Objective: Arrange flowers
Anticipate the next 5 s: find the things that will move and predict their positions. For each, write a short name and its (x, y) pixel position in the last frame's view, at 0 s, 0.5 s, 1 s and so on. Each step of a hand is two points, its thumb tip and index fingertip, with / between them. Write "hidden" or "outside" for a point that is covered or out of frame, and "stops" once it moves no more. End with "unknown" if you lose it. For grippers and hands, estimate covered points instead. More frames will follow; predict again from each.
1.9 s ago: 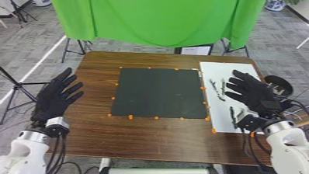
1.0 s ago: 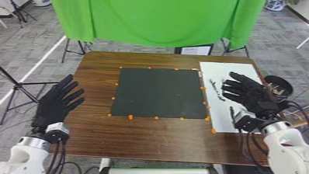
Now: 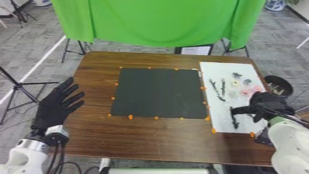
dark green leafy sprig: (233, 117) (233, 117) (233, 117) (233, 117) (234, 118) (234, 118) (231, 109) (226, 94) (203, 92) (168, 97) (133, 102)
right hand: (255, 121)/(232, 112) (250, 127)/(232, 121) (247, 131)/(234, 128) (245, 132)/(232, 129) (240, 130)/(232, 128) (237, 129)/(233, 127) (233, 119)/(229, 117) (227, 102)/(223, 99) (204, 99)/(200, 96) (169, 105)/(166, 102) (135, 111)/(132, 107)

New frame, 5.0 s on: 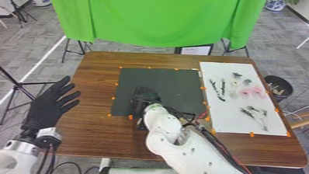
light green branched sprig: (255, 117) (255, 117) (255, 117) (255, 117) (255, 117) (255, 117) (255, 117) (255, 117) (255, 117) (256, 117) (237, 113)
left hand: (63, 106)/(79, 101) (68, 104)/(84, 100) (71, 103)/(87, 99) (71, 103)/(87, 99) (70, 105)/(85, 100) (66, 107)/(82, 103) (63, 110)/(78, 106) (61, 112)/(76, 108) stops
right hand: (135, 111)/(132, 107) (133, 114)/(130, 110) (132, 115)/(127, 112) (133, 116)/(124, 112) (152, 116)/(140, 112) (198, 115)/(184, 112) (244, 114)/(227, 112) (274, 116)/(255, 114) (274, 122)/(256, 119) (268, 124)/(258, 122) (244, 120)/(238, 117)

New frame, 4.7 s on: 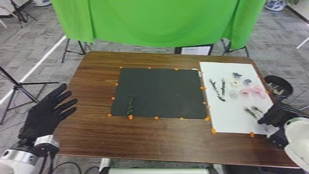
light green branched sprig: (257, 117) (223, 110) (190, 104) (162, 98) (158, 100) (153, 102) stops
left hand: (61, 113)/(76, 109) (62, 114)/(78, 109) (64, 115)/(79, 110) (65, 115)/(81, 111) (67, 115)/(83, 110) (69, 115)/(84, 110) (68, 115)/(84, 111) (66, 117)/(82, 113) stops
right hand: (265, 124)/(258, 122) (231, 117)/(225, 114) (196, 109)/(192, 105) (168, 104)/(164, 99) (163, 107)/(159, 103) (158, 111)/(154, 106) (157, 111)/(144, 100) (202, 89)/(184, 78) (219, 96)/(208, 89) (217, 97)/(210, 92) (213, 97)/(210, 93)

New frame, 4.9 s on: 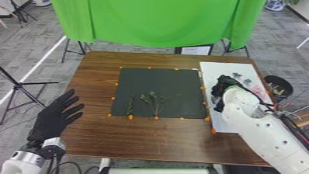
dark V-shaped sprig: (218, 90) (205, 84) (192, 79) (180, 103) (181, 105) (179, 104) (179, 104) (177, 103) stops
right hand: (216, 98)/(212, 94) (203, 93)/(199, 89) (190, 88)/(186, 85) (181, 115)/(176, 111) (182, 117)/(177, 113) (180, 115)/(175, 111) (182, 115)/(176, 110) (184, 114)/(173, 106) (193, 106)/(179, 96) (225, 93)/(210, 85) (240, 101)/(228, 96)

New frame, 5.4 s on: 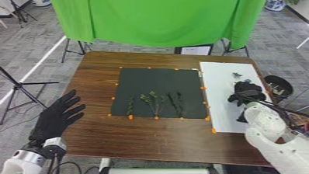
white flower: (233, 96) (191, 85) (147, 88) (118, 101) (118, 101) (118, 106) stops
left hand: (68, 119)/(83, 114) (64, 113)/(79, 108) (62, 107)/(77, 103) (62, 105)/(78, 100) (64, 104)/(80, 99) (65, 104)/(81, 100) (64, 106)/(80, 101) (62, 109)/(77, 104) (60, 112)/(75, 107) stops
right hand: (238, 105)/(228, 100) (194, 92)/(189, 87) (148, 92)/(145, 87) (119, 104)/(115, 98) (119, 104)/(115, 98) (121, 105)/(115, 98) (126, 104)/(117, 98) (172, 96)/(161, 90) (218, 88)/(205, 83) (247, 91)/(234, 87) (252, 98)/(242, 96)

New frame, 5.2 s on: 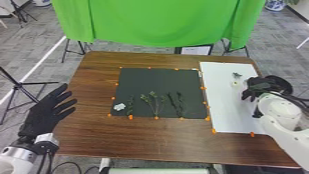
pink flower: (245, 92) (204, 85) (163, 78) (143, 78) (137, 82) (131, 87) (132, 88) (133, 89) stops
left hand: (60, 114)/(75, 109) (62, 113)/(78, 108) (64, 112)/(80, 107) (66, 111)/(81, 106) (66, 110)/(82, 105) (67, 109)/(83, 104) (67, 110)/(82, 105) (66, 110)/(82, 105) (65, 111)/(81, 106) (63, 112)/(78, 107) (60, 114)/(76, 109)
right hand: (252, 101)/(242, 99) (209, 92)/(202, 89) (166, 83)/(161, 78) (145, 82)/(142, 77) (139, 85)/(135, 81) (133, 89)/(129, 85) (135, 88)/(128, 84) (137, 87)/(127, 84) (147, 88)/(136, 85) (193, 93)/(181, 90) (238, 98)/(226, 96)

